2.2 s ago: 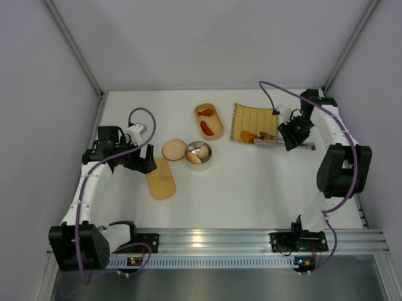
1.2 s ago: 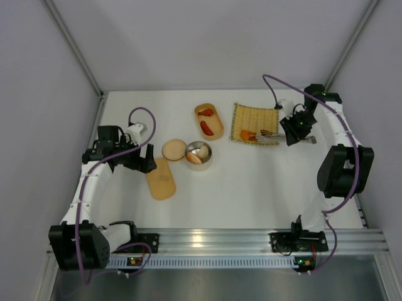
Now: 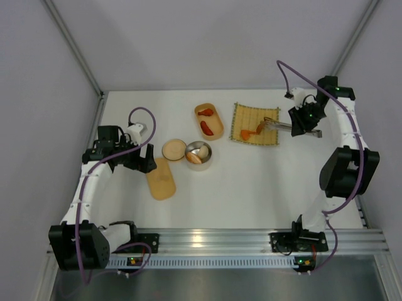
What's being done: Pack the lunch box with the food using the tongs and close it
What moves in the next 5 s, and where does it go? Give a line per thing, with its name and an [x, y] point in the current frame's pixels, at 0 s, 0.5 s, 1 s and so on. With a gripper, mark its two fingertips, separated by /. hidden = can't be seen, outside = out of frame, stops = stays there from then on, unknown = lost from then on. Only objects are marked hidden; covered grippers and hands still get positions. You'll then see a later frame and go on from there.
metal tongs: [290, 128] [290, 129] [283, 129] [273, 129] [270, 130] [269, 127] [254, 114] [227, 118] [227, 119] [228, 117] [238, 113]
reddish-brown toy meat piece: [261, 127] [253, 128] [253, 129] [253, 129] [253, 129] [251, 125] [237, 110] [210, 116] [211, 118] stops
robot's right gripper: [293, 135]/[296, 133] [294, 136]/[296, 134] [281, 135]/[286, 133] [274, 136]/[281, 135] [271, 137]/[275, 136] [273, 135]/[276, 134] [256, 120]/[259, 119] [228, 125]/[231, 123] [229, 125]/[232, 123] [228, 125]/[233, 122] [244, 117]/[250, 113]

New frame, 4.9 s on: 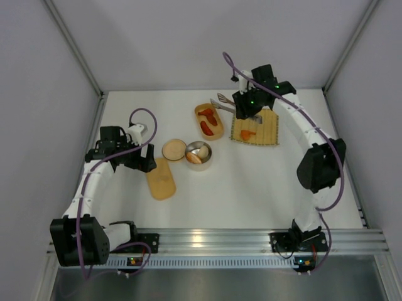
metal tongs: [235, 109] [262, 136] [263, 140] [263, 142] [264, 143] [264, 136] [260, 129] [237, 118] [226, 127] [228, 127] [231, 127]
orange toy drumstick: [246, 134] [246, 134] [247, 134] [247, 133] [246, 132] [247, 130] [241, 122] [217, 111] [204, 124] [206, 125] [209, 126]
robot's right gripper: [238, 117]/[244, 114] [263, 144]/[271, 140] [264, 147]/[271, 144] [264, 150]/[271, 148] [266, 150]/[269, 148] [267, 140]/[271, 139] [266, 135]/[269, 134] [239, 124]/[241, 122] [229, 132]/[232, 130] [233, 131]/[235, 129] [237, 130]/[239, 128]

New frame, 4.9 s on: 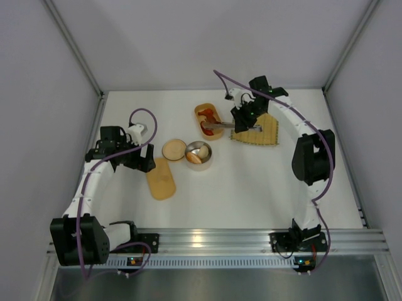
metal tongs: [231, 127] [235, 126] [239, 124] [242, 122] [246, 126] [246, 127] [240, 127] [236, 128] [234, 120] [253, 109] [273, 117]
orange toy drumstick: [208, 125] [213, 127] stops
robot's right gripper: [236, 131]/[238, 129] [242, 130]/[244, 127] [243, 131]/[245, 127] [246, 127]/[247, 125] [250, 132]/[252, 129] [250, 133]/[252, 131] [244, 133]/[245, 131] [240, 134]/[241, 133] [237, 128]/[239, 126] [252, 115]/[255, 114] [273, 125]/[276, 124]

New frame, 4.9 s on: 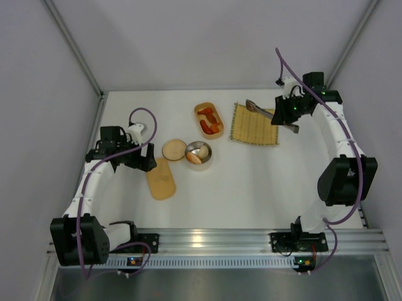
metal tongs: [271, 116] [290, 126] [310, 135] [307, 140] stops
tan oblong lunch box lid: [161, 179] [161, 179] [161, 179] [161, 179] [161, 179] [161, 179] [159, 179] [155, 179] [155, 175] [161, 169] [162, 167]
robot's left gripper: [138, 158]/[156, 164] [138, 158]/[156, 164] [138, 158]/[156, 163] [137, 158]/[155, 164] [137, 160]/[155, 165] [141, 171]/[150, 173] [144, 171]/[149, 171] [143, 168]/[143, 168] [141, 158]/[141, 158] [143, 153]/[143, 153] [139, 155]/[144, 153]
robot's right gripper: [272, 123]/[275, 122] [304, 132]/[307, 132] [308, 142]/[312, 143] [304, 149]/[316, 149] [301, 151]/[318, 150] [286, 130]/[304, 123] [267, 137]/[281, 130] [253, 144]/[265, 139] [217, 149]/[229, 144] [180, 167]/[189, 161] [174, 164]/[184, 157]

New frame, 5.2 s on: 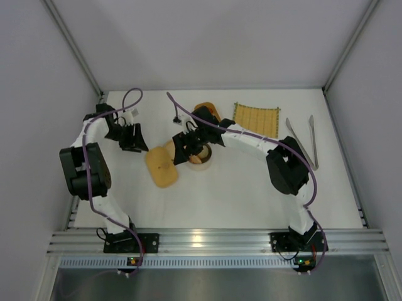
tan oblong lunch box lid: [161, 167] [161, 167] [161, 167] [165, 163] [166, 157] [165, 151] [171, 152] [183, 138] [210, 113] [209, 115] [211, 112]
robot's left gripper: [141, 151]/[148, 150] [148, 143]/[152, 144] [152, 148]/[154, 148] [154, 153]/[154, 153] [149, 144]/[149, 144] [148, 139]/[148, 139] [152, 140]/[152, 140] [149, 132]/[158, 137] [154, 112]/[168, 114] [159, 118]/[174, 120] [159, 119]/[174, 120]
robot's right gripper: [174, 164]/[183, 157] [174, 163]/[182, 155] [176, 164]/[184, 156] [177, 164]/[184, 156] [179, 160]/[188, 152] [182, 160]/[189, 152] [184, 155]/[185, 155] [200, 137]/[200, 137] [222, 120]/[222, 120] [220, 119]/[221, 119] [223, 117]/[223, 117]

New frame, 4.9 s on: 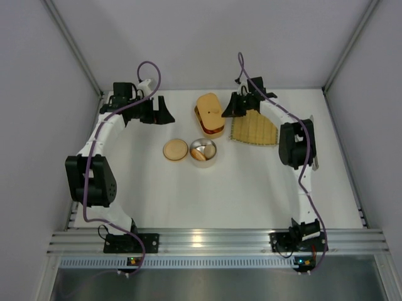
tan oblong lunch box lid: [211, 112] [210, 115] [211, 117] [211, 117] [211, 117] [211, 117] [208, 118] [206, 119] stops
robot's left gripper: [160, 119]/[174, 120] [159, 119]/[174, 120] [159, 119]/[174, 120] [159, 120]/[174, 122] [159, 120]/[174, 122] [160, 122]/[174, 123] [160, 123]/[174, 124] [168, 121]/[184, 124] [166, 122]/[182, 123] [170, 119]/[184, 118] [173, 123]/[186, 121]

